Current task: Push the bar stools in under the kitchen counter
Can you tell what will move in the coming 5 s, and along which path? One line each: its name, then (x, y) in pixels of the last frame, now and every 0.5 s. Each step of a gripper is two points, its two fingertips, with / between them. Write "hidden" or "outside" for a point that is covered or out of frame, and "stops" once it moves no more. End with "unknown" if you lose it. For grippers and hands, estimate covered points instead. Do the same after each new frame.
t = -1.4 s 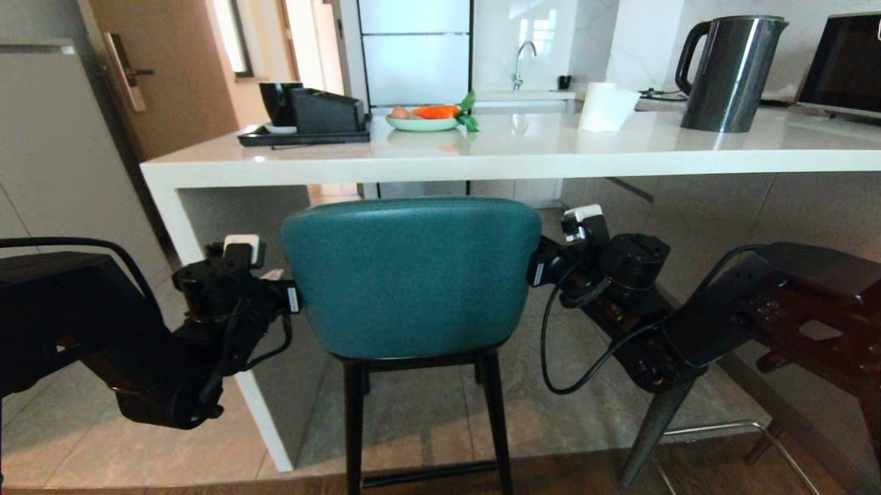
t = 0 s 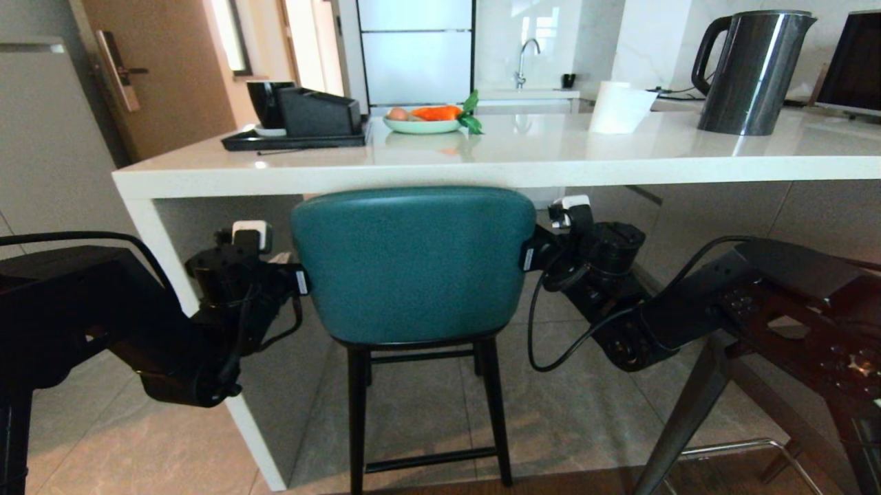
robot's left gripper: (316, 248)/(318, 248) (299, 272)/(301, 272) (225, 289)/(227, 289) (158, 307)/(160, 307) (8, 416)/(11, 417) outside outside outside outside stops
robot's right gripper: (505, 222)/(507, 222) (511, 226)/(512, 226) (566, 257)/(568, 256) (724, 282)/(726, 282) outside outside outside outside outside stops

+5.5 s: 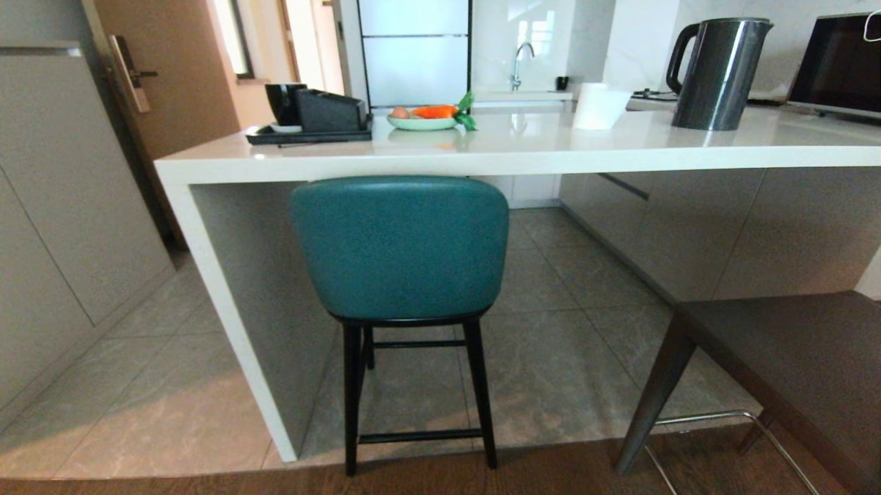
teal bar stool: (406, 285) (408, 261) (410, 247) (405, 246) (377, 247) (349, 247) (317, 247) (281, 247) (246, 248) (214, 249) (181, 250)
grey bar stool: (822, 389) (801, 372) (786, 360) (778, 359) (753, 359) (728, 360) (691, 361) (645, 362) (596, 363) (532, 365) (469, 366)

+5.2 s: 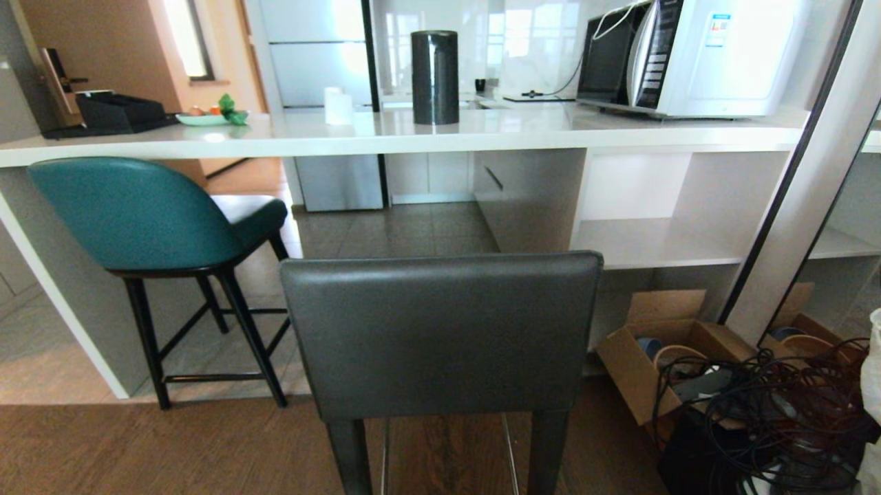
robot's left gripper: outside outside outside outside outside outside (201, 252)/(203, 252) (274, 291)/(276, 291) (295, 298)/(297, 298) (306, 300)/(308, 300) (324, 301)/(326, 302)
robot's right gripper: outside outside outside outside outside outside (757, 246)/(760, 246) (649, 253)/(651, 253) (618, 254)/(620, 253) (577, 269)/(579, 268) (556, 274)/(558, 274)

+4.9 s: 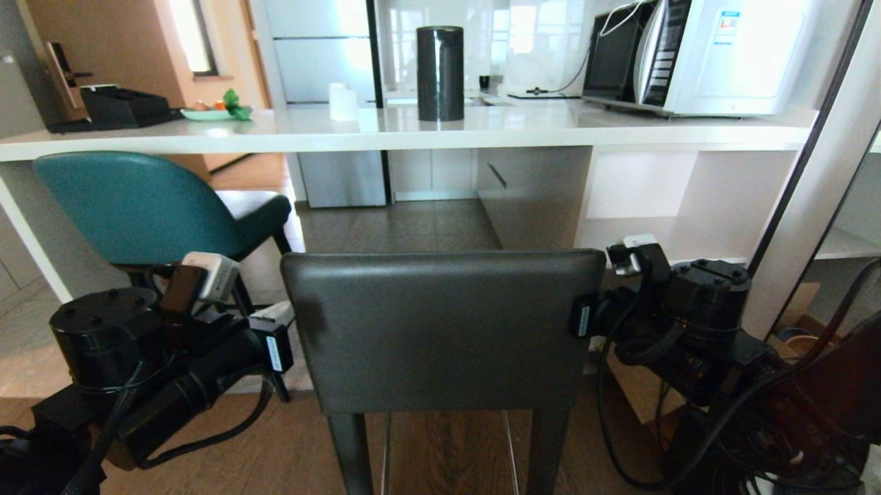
teal bar stool: (175, 247) (175, 247) (175, 247) (175, 247) (173, 249) (169, 251) (156, 261) (145, 270) (144, 269) stops
grey bar stool: (446, 362) (448, 358) (441, 350) (437, 337) (439, 329) (439, 324) (440, 320) (443, 328) (447, 347) (445, 340) (443, 334)
robot's left gripper: (320, 301)/(322, 301) (339, 300)/(341, 301) (342, 307)/(344, 308) (345, 299)/(347, 299) (347, 269)/(349, 269) (346, 268)/(348, 269) (346, 264)/(348, 264) (343, 280)/(345, 281) (351, 317)/(354, 318) (362, 315)/(364, 316) (340, 262)/(342, 263)
robot's right gripper: (557, 274)/(559, 273) (555, 275)/(557, 275) (538, 254)/(540, 253) (527, 242)/(529, 242) (532, 239)/(534, 239) (531, 237)/(533, 237) (532, 232)/(534, 232) (540, 249)/(541, 249) (540, 251)/(541, 251) (537, 250)/(539, 249) (547, 250)/(548, 249)

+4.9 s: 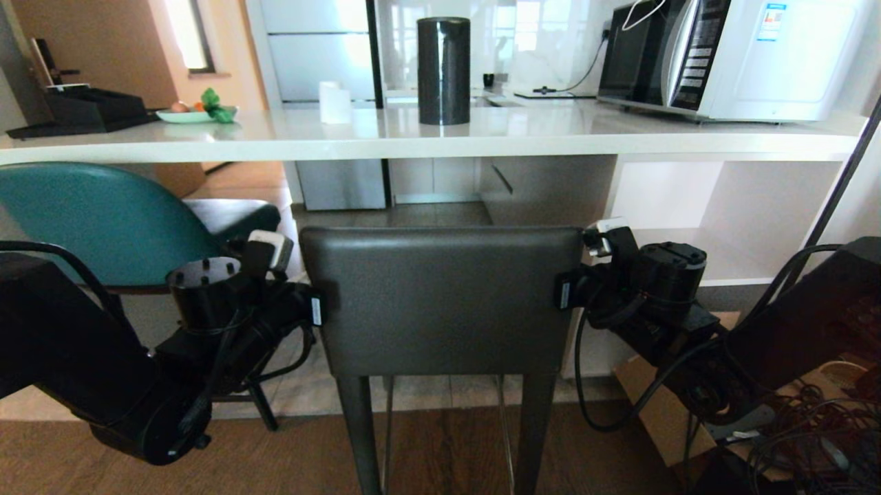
teal bar stool: (140, 265) (132, 274) (118, 289) (79, 323) (54, 347) (44, 356) stops
robot's left gripper: (341, 263)/(343, 264) (335, 266)/(337, 266) (332, 278)/(334, 278) (332, 277)/(334, 277) (333, 277)/(335, 277) (335, 282)/(337, 283) (278, 280)/(280, 280) (233, 280)/(236, 281) (178, 271)/(180, 271) (37, 294)/(41, 294) outside
robot's right gripper: (546, 250)/(548, 250) (547, 248)/(549, 248) (544, 251)/(546, 250) (544, 251)/(546, 250) (545, 250)/(547, 250) (547, 253)/(549, 252) (604, 243)/(606, 242) (642, 243)/(644, 243) (721, 259)/(724, 259) (880, 270)/outside outside

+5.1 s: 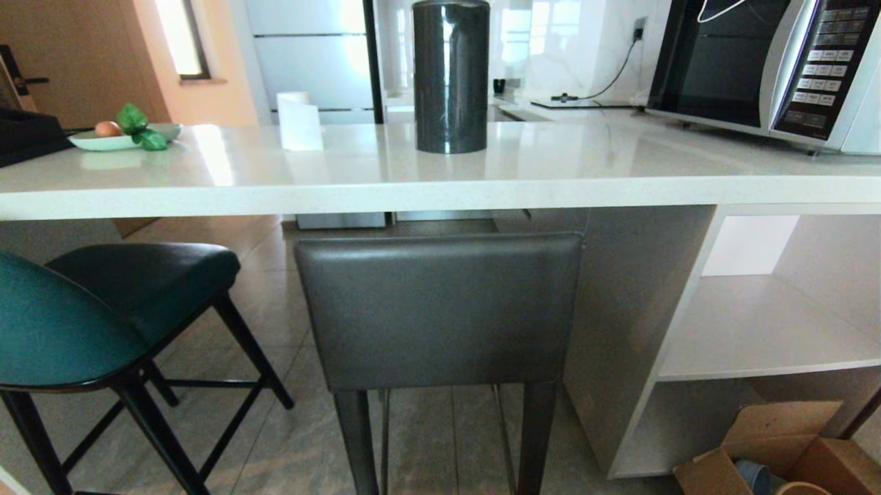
teal bar stool: (44, 356) (44, 356) (44, 356) (44, 356) (56, 348) (93, 317) (102, 314) (110, 314) (135, 313) (171, 313) (193, 313)
grey bar stool: (442, 344) (442, 344) (442, 344) (442, 344) (442, 336) (439, 314) (447, 312) (456, 312) (485, 312) (535, 311) (566, 311)

